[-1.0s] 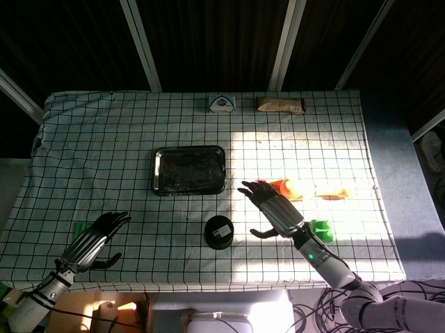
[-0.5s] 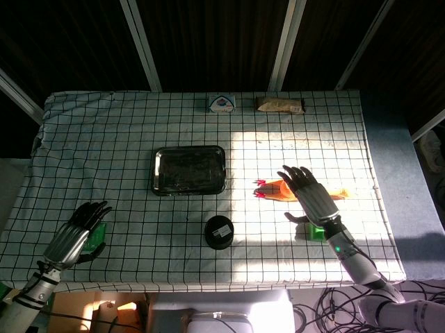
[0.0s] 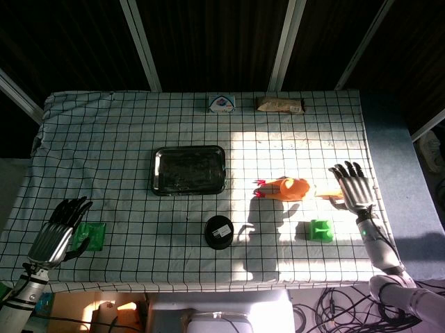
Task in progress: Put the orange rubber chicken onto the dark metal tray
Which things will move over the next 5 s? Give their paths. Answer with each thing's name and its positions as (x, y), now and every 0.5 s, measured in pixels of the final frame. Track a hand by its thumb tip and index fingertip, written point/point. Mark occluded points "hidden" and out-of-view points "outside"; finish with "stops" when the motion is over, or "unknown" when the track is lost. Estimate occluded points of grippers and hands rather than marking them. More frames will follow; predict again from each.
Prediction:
orange rubber chicken: (301, 190) (301, 190) (301, 190) (297, 181) (268, 184) (215, 187) (179, 196) (166, 199) (165, 204) (166, 205) (168, 198)
left robot hand: (89, 239)/(92, 203) (88, 239)/(92, 203) (87, 241)/(90, 204) (84, 239)/(85, 203) (88, 233)/(86, 194) (114, 232)/(113, 187) (131, 224)/(129, 176) (139, 222)/(137, 174) (142, 223)/(145, 192) (144, 223)/(147, 197) (148, 225)/(147, 180)
right robot hand: (330, 198)/(329, 169) (327, 200)/(327, 182) (323, 199)/(324, 184) (317, 194)/(319, 181) (291, 195)/(292, 183) (240, 194)/(238, 179) (202, 200)/(198, 185) (189, 203)/(181, 187) (188, 203)/(183, 187) (189, 203)/(186, 187) (190, 202)/(187, 187)

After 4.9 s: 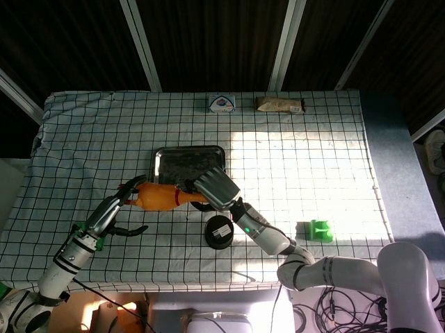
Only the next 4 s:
orange rubber chicken: (168, 197) (167, 201) (166, 201) (170, 196) (185, 178) (193, 171) (191, 175) (195, 173) (194, 178)
dark metal tray: (189, 171) (189, 171) (189, 171) (189, 171) (189, 171) (188, 171) (181, 170) (177, 168) (177, 168)
left robot hand: (147, 227)/(147, 179) (149, 217)/(148, 184) (149, 215)/(149, 191) (144, 214)/(144, 178) (99, 208)/(85, 167) (72, 204)/(49, 162) (67, 204)/(43, 162) (66, 209)/(44, 167) (54, 221)/(35, 180)
right robot hand: (191, 202)/(187, 187) (189, 204)/(186, 189) (189, 204)/(186, 188) (191, 202)/(188, 187) (209, 188)/(206, 172) (215, 183)/(213, 166) (212, 184)/(210, 162) (225, 177)/(220, 139) (245, 180)/(238, 140)

